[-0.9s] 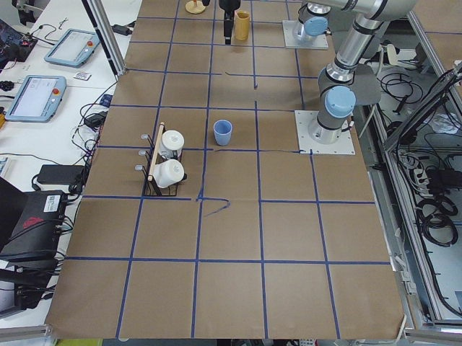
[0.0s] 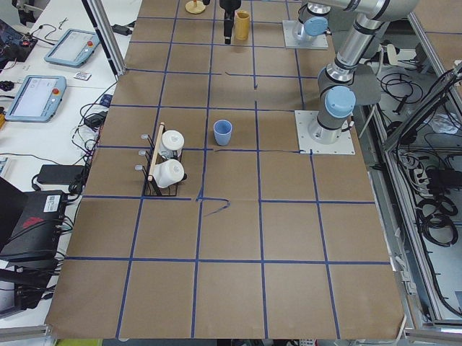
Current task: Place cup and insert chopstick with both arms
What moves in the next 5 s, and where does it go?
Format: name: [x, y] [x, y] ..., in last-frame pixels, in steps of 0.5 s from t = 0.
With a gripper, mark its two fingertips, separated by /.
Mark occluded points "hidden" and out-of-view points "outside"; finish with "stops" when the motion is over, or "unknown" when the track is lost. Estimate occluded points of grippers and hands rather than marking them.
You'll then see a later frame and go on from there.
light blue cup: [223, 133] [223, 133] [223, 133] [223, 133] [223, 133] [223, 133] [223, 133] [221, 132] [219, 131] [216, 108] [212, 74]
right gripper: [228, 45]/[228, 41] [228, 45]/[228, 41] [228, 46]/[228, 42] [227, 49]/[227, 45] [227, 52]/[227, 48] [224, 88]/[224, 83] [222, 124]/[222, 118] [220, 123]/[220, 119] [219, 123]/[219, 119] [216, 99]/[216, 96] [212, 67]/[212, 64]

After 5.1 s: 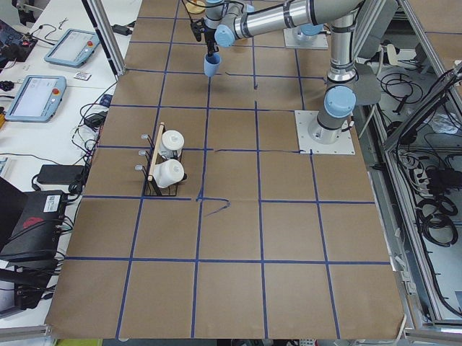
pink chopstick: hidden hidden hidden hidden hidden [203, 31] [204, 38] [208, 47] [206, 50] [203, 52] [203, 53]
right gripper: [211, 58]/[211, 55] [213, 57]/[213, 54] [218, 51]/[218, 48] [223, 46]/[223, 42] [222, 39]/[222, 36] [220, 34]/[220, 31] stops
left gripper: outside outside outside outside outside [201, 13]/[201, 12] [203, 19]/[203, 18] [206, 25]/[206, 24] [202, 19]/[202, 17] [199, 13]/[199, 10] outside

